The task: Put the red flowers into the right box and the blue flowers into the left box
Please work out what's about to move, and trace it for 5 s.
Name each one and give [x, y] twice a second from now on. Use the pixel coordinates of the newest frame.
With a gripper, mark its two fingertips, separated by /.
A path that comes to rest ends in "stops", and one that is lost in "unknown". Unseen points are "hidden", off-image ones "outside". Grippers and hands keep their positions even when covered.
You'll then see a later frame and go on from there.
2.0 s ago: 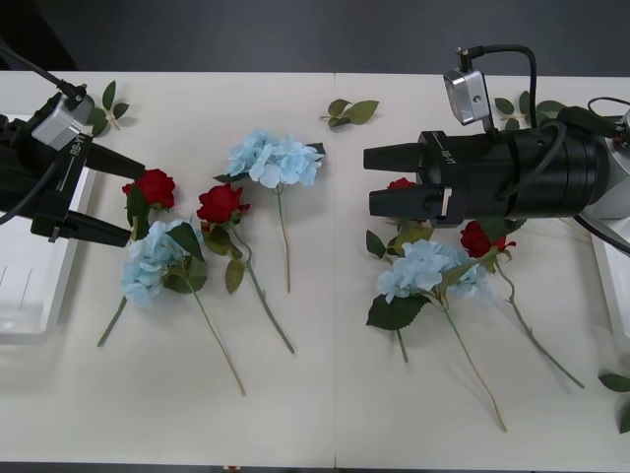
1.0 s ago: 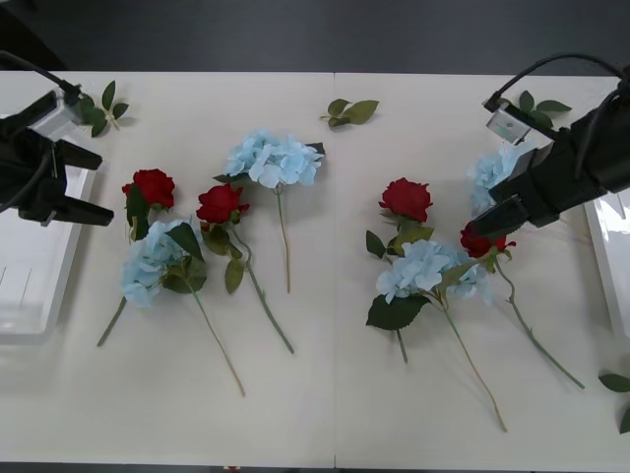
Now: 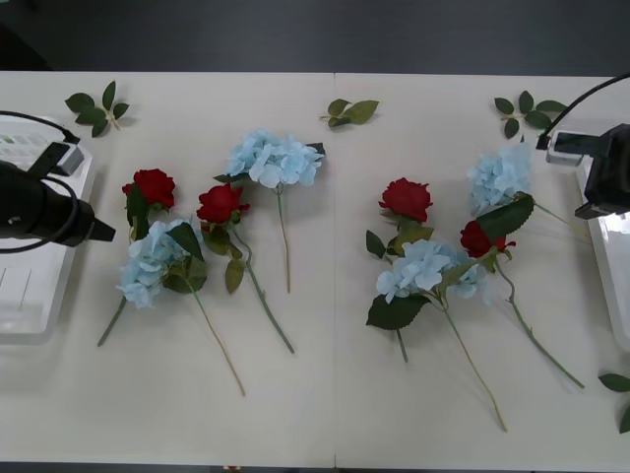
red rose: [138, 232] [138, 232] [138, 232] [138, 232] [138, 232] [137, 224] [134, 206] [124, 144] [157, 121] [183, 104] [226, 89]
blue hydrangea: [513, 194] [512, 195] [512, 196] [510, 199] [507, 206] [497, 154] [482, 110] [446, 91] [398, 88] [365, 124] [365, 178]
robot's left gripper: [110, 234]/[61, 222] [111, 226]/[56, 214] [142, 232]/[91, 217] [147, 240]/[97, 227] [156, 246]/[107, 234] [140, 246]/[130, 243] [139, 225]/[139, 225] [127, 164]/[126, 164] [162, 150]/[162, 150] [193, 132]/[193, 132] [228, 108]/[228, 108]
robot's right gripper: [579, 212]/[593, 160] [537, 216]/[551, 168] [540, 222]/[557, 176] [535, 225]/[545, 198] [536, 221]/[536, 221] [531, 194]/[531, 194] [471, 152]/[471, 152] [418, 145]/[418, 145] [345, 141]/[345, 141] [335, 158]/[335, 158] [340, 224]/[340, 224]

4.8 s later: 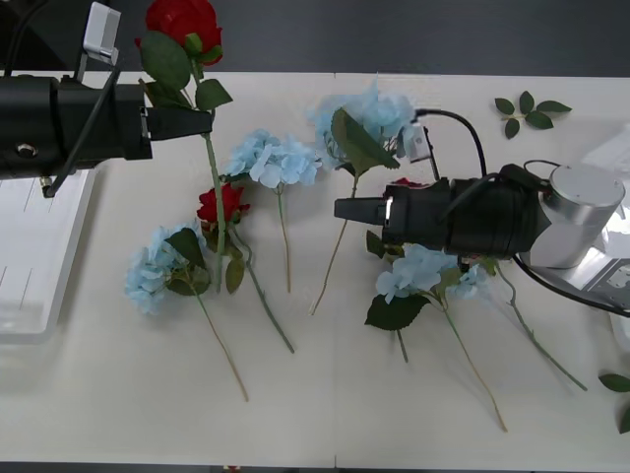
red rose: [195, 96] [273, 80] [319, 79] [334, 85] stops
blue hydrangea: [360, 163] [371, 201] [351, 245] [328, 274] stops
robot's left gripper: [208, 121]/[208, 121] [281, 93]/[281, 93] [347, 101]/[347, 101] [347, 99]/[347, 99] [347, 100]/[347, 99] [347, 100]/[347, 99] [347, 100]/[347, 99] [347, 99]/[347, 99] [347, 99]/[347, 99] [347, 99]/[347, 99] [352, 104]/[343, 95]
robot's right gripper: [333, 206]/[333, 206] [353, 249]/[353, 249] [362, 266]/[369, 263] [370, 265]/[389, 253] [424, 212]/[431, 195] [403, 198]/[399, 169] [381, 266]/[371, 235] [329, 235]/[331, 209] [304, 215]/[308, 199] [304, 204]/[304, 204] [303, 204]/[304, 203]

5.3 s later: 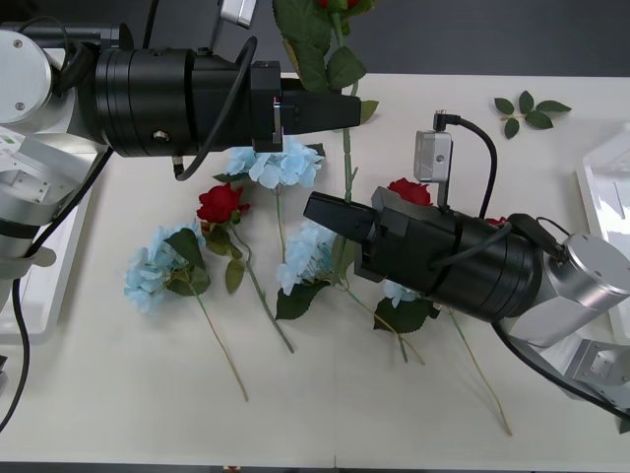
red rose: [333, 86] [399, 95] hidden hidden hidden hidden hidden hidden hidden hidden hidden
blue hydrangea: [177, 286] [177, 286] [177, 286] [177, 286] [177, 286] [177, 286] [178, 286] [179, 286] [178, 281] [174, 270] [171, 284]
robot's left gripper: [355, 108]/[341, 93] [320, 124]/[307, 108] [183, 154]/[161, 148] [198, 220]/[147, 233] [201, 269]/[143, 291] [221, 300]/[166, 318] [228, 304]/[174, 318] [226, 307]/[182, 319] [203, 314]/[203, 314] [183, 298]/[183, 298] [125, 253]/[124, 254]
robot's right gripper: [305, 200]/[305, 199] [398, 204]/[398, 204] [574, 187]/[575, 187] outside outside outside outside [594, 226]/outside [569, 265]/[611, 242] [513, 286]/[555, 260] [501, 297]/[534, 273]

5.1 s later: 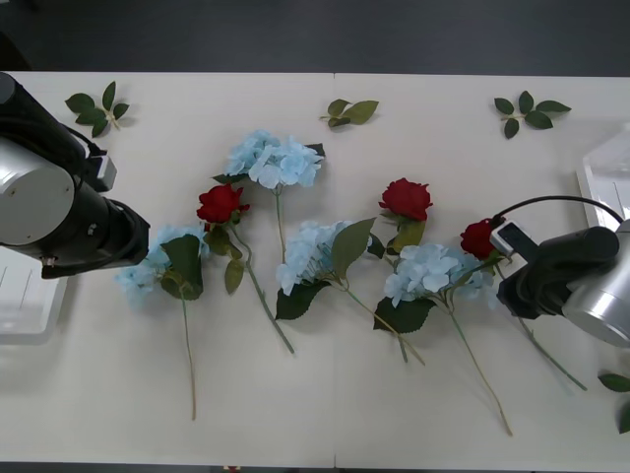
blue hydrangea: [170, 288] [170, 288] [170, 288] [170, 288] [170, 288] [175, 286] [156, 262] [113, 225] hidden hidden [16, 189]
red rose: [506, 280] [507, 277] [535, 244] [574, 202] hidden hidden hidden [624, 205] stops
robot's left gripper: [130, 257]/[120, 258] [174, 274]/[111, 273] [199, 300]/[145, 292] [206, 315]/[156, 305] [213, 319]/[163, 308] [204, 320]/[179, 315] [192, 313]/[191, 313] [121, 265]/[120, 265] [10, 211]/[10, 211] outside outside
robot's right gripper: [503, 296]/[534, 275] [510, 292]/[515, 289] [510, 264]/[511, 264] [620, 192]/[620, 192] outside outside outside [610, 198]/outside [518, 191]/[559, 187] [478, 289]/[511, 267] [521, 318]/[561, 289]

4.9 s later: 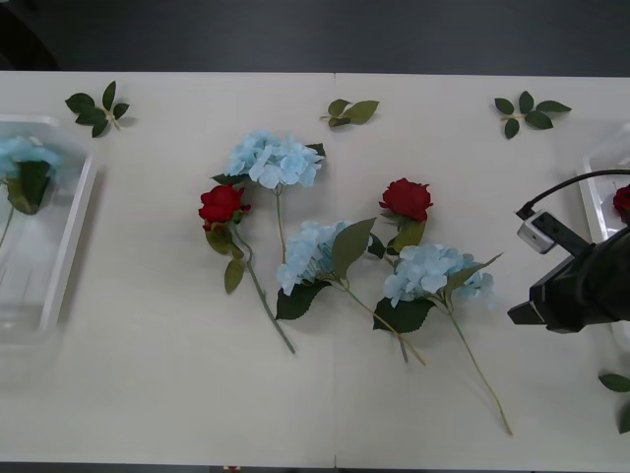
blue hydrangea: [439, 304] [439, 304] [439, 304] [439, 304] [446, 290] [462, 224] [436, 154] [404, 102] [389, 99] [375, 96] [364, 95]
robot's left gripper: outside [31, 204]/outside [148, 238]/[97, 232] [237, 259]/[186, 253] [261, 266]/[211, 269] [262, 256]/[212, 256] [266, 242]/[216, 235] [262, 242]/[218, 219] [304, 238]/[274, 207] [342, 240]/[313, 207] [346, 246]/[337, 236]
robot's right gripper: [514, 315]/[551, 285] [490, 342]/[529, 310] [463, 342]/[501, 313] [446, 341]/[472, 321] [453, 326]/[454, 326] [481, 260]/[481, 260] [435, 206]/[435, 206] [384, 158]/[384, 158] [360, 143]/[360, 143] [339, 147]/[339, 147] [338, 146]/[339, 146]

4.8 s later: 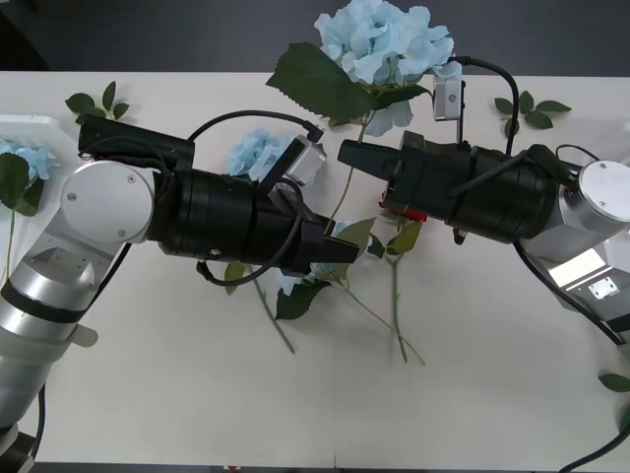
blue hydrangea: [366, 95] [362, 96] [344, 90] [250, 62] [93, 37] [12, 50] [3, 64] hidden [3, 146] hidden [3, 146]
robot's left gripper: [354, 252]/[335, 229] [341, 241]/[341, 241] [346, 242]/[346, 242] [264, 202]/[264, 201] [95, 164]/[95, 164] outside outside outside [27, 254]/outside [145, 260]/[89, 255] [228, 258]/[170, 257]
robot's right gripper: [338, 147]/[338, 147] [338, 145]/[339, 145] [339, 153]/[349, 140] [345, 162]/[358, 139] [417, 196]/[439, 169] [446, 243]/[494, 229] [417, 241]/[470, 238] [391, 252]/[443, 247] [374, 246]/[425, 247] [369, 256]/[419, 254] [371, 259]/[414, 258]

